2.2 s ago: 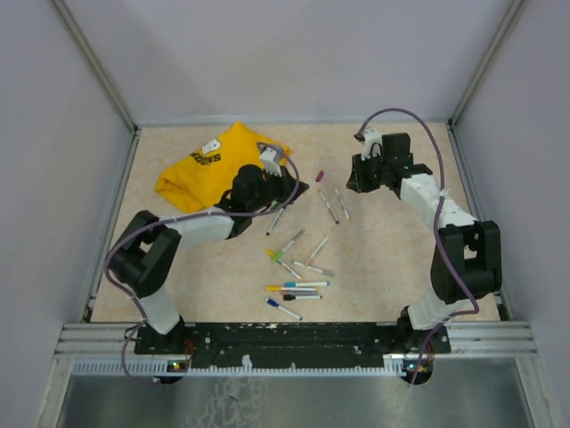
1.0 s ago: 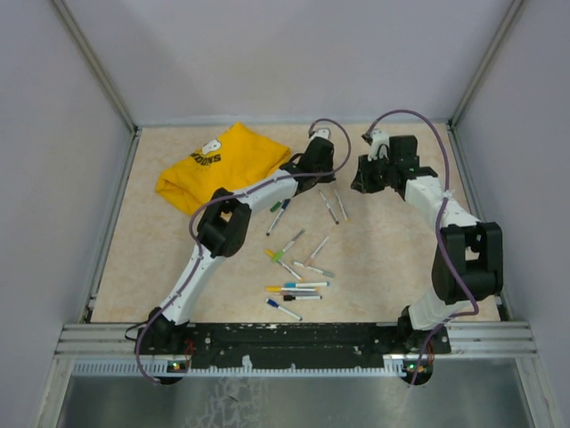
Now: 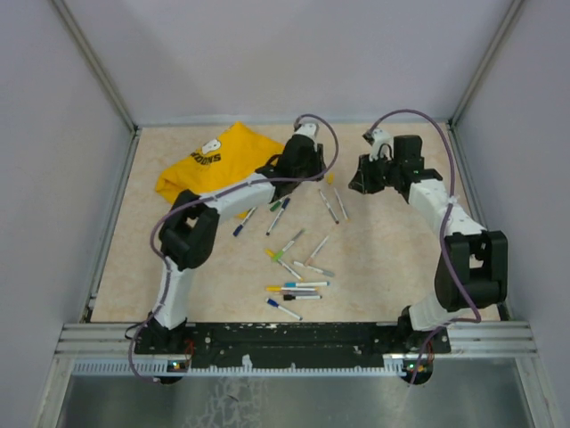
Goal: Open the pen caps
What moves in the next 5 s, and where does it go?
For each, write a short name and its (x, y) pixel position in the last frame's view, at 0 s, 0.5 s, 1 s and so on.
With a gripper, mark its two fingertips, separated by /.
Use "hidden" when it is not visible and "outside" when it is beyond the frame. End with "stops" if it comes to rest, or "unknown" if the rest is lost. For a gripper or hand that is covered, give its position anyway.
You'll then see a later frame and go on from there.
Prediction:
white pen with peach tip: (318, 249) (318, 249) (318, 249) (318, 249) (318, 249) (314, 248) (310, 244) (314, 241) (313, 241) stops
peach pen cap: (309, 260) (309, 260) (309, 260) (309, 260) (309, 260) (300, 256) (294, 247) (298, 235) (298, 230) stops
robot's left gripper: (315, 167)/(325, 168) (267, 195)/(288, 208) (251, 207)/(275, 220) (249, 207)/(273, 219) (247, 207)/(272, 219) (246, 208)/(270, 220) (244, 213)/(267, 226) (265, 220)/(277, 239) (284, 221)/(290, 232) (292, 214)/(297, 223) (295, 213)/(297, 217)
robot's right gripper: (350, 186)/(353, 185) (334, 203)/(338, 196) (323, 249)/(317, 229) (322, 257)/(314, 246) (320, 254)/(314, 247) (318, 252)/(316, 250) (316, 247)/(315, 245) (315, 245)/(314, 241) (306, 239)/(306, 237) stops

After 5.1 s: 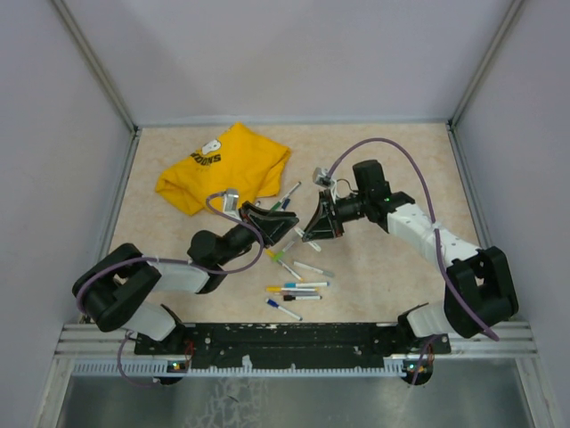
white pen with peach tip: (308, 240) (308, 240) (310, 239) (309, 240) (308, 239) (307, 239) (332, 220) (355, 203) (356, 204) (354, 205) (351, 207)
peach pen cap: (297, 228) (296, 228) (296, 227) (297, 226) (297, 225) (271, 184) hidden hidden hidden hidden hidden
robot's left gripper: (295, 214)/(298, 218) (296, 216)/(297, 217) (298, 216)/(299, 217) (298, 214)/(300, 218) (298, 219)/(299, 220) (277, 187)/(277, 187) (265, 178)/(265, 178) (243, 196)/(243, 196) (239, 207)/(239, 207) (252, 216)/(252, 216) (260, 222)/(260, 222)
robot's right gripper: (302, 237)/(302, 235) (302, 237)/(302, 235) (301, 242)/(301, 237) (299, 242)/(299, 241) (299, 241)/(299, 239) (298, 240)/(298, 239) (330, 209)/(332, 208) (355, 204)/(357, 203) (351, 203)/(353, 202) stops

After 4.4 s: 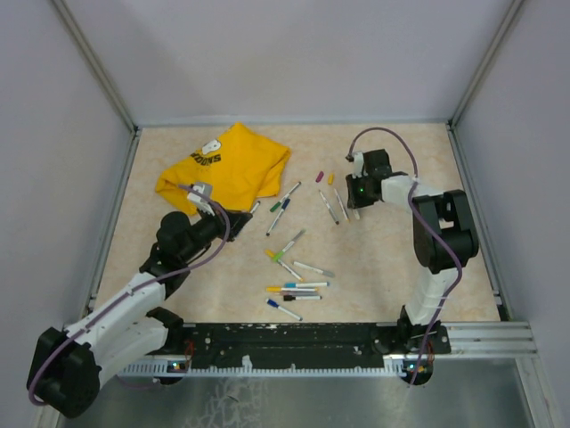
robot's left gripper: (250, 214)/(250, 214) (259, 221)/(259, 221) (294, 214)/(294, 214) (335, 175)/(335, 175) (344, 173)/(344, 173) (341, 180)/(342, 180) (339, 180)/(342, 180) (336, 180)/(343, 180) (324, 165)/(334, 167) (275, 197)/(298, 210) (238, 227)/(264, 238)
robot's right gripper: (349, 206)/(353, 205) (349, 207)/(354, 205) (356, 185)/(361, 183) (379, 185)/(385, 182) (378, 185)/(384, 183) (378, 186)/(384, 183) (378, 186)/(383, 183) (377, 187)/(383, 184) (376, 188)/(382, 185) (352, 212)/(357, 203) (317, 254)/(316, 238)

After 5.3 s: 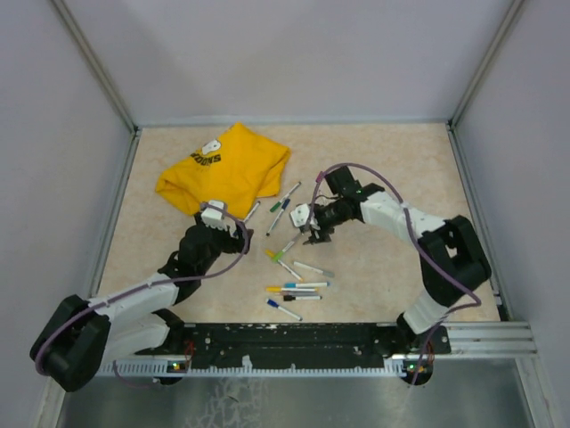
white pen with light green tip: (291, 243) (291, 243) (291, 243) (292, 242) (304, 239) (316, 237) (320, 232) (317, 230) stops
light green pen cap: (278, 256) (278, 256) (277, 255) (275, 250) (286, 240) (296, 230) (302, 219) (299, 215) stops
robot's left gripper: (226, 224)/(252, 230) (225, 225)/(250, 230) (226, 225)/(250, 230) (225, 225)/(250, 230) (224, 224)/(248, 228) (242, 222)/(259, 230) (258, 221)/(269, 234) (266, 222)/(277, 235) (271, 222)/(281, 232) (286, 207)/(295, 213) (296, 204)/(301, 206)
robot's right gripper: (303, 244)/(296, 227) (293, 249)/(286, 239) (291, 247)/(286, 241) (289, 244)/(288, 243) (292, 233)/(292, 231) (312, 240)/(311, 239) (316, 232)/(316, 231) (312, 230)/(312, 229) stops

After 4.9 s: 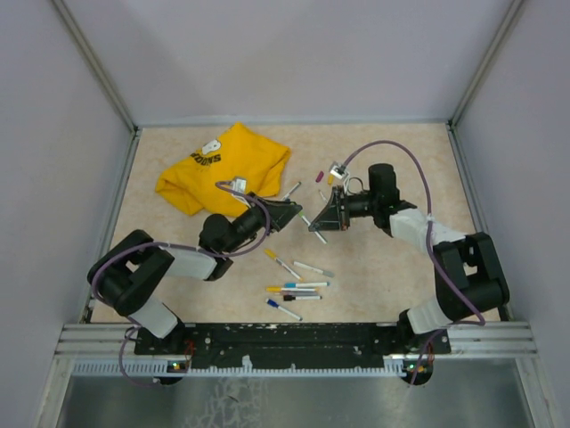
white pen with light green tip: (313, 229) (313, 232) (313, 232) (309, 231) (313, 224) (339, 215) (368, 207) stops
light green pen cap: (298, 211) (298, 213) hidden (276, 161) hidden hidden hidden hidden hidden hidden hidden
robot's left gripper: (296, 203)/(301, 206) (301, 208)/(304, 209) (304, 209)/(304, 209) (299, 199)/(300, 200) (265, 153)/(266, 153) (252, 191)/(254, 191) (244, 211)/(246, 211) stops
robot's right gripper: (309, 227)/(309, 226) (308, 230)/(308, 230) (305, 232)/(307, 228) (302, 226)/(302, 225) (301, 234)/(301, 233) (339, 199)/(341, 199) (368, 206)/(369, 206) (368, 207)/(369, 207) (365, 205)/(369, 205) (361, 205)/(369, 205) (359, 201)/(369, 200)

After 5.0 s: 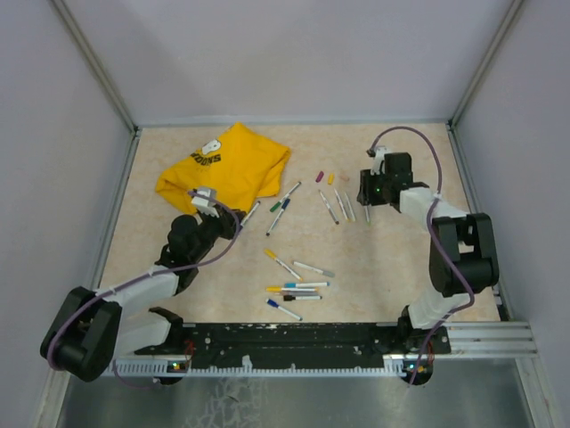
robot's left gripper: (242, 211)/(244, 212) (289, 195)/(291, 196) (340, 180)/(342, 180) (358, 171)/(359, 171) (359, 172)/(361, 171) (359, 175)/(362, 174) (358, 175)/(362, 174) (354, 170)/(361, 170) (308, 177)/(324, 189) (250, 216)/(271, 230) (241, 223)/(266, 236)
robot's right gripper: (359, 199)/(369, 198) (357, 196)/(366, 193) (379, 187)/(388, 187) (382, 191)/(392, 192) (385, 191)/(394, 192) (384, 191)/(393, 192) (384, 191)/(393, 192) (381, 191)/(390, 192) (365, 197)/(371, 193) (336, 230)/(338, 219) (317, 265)/(314, 251)

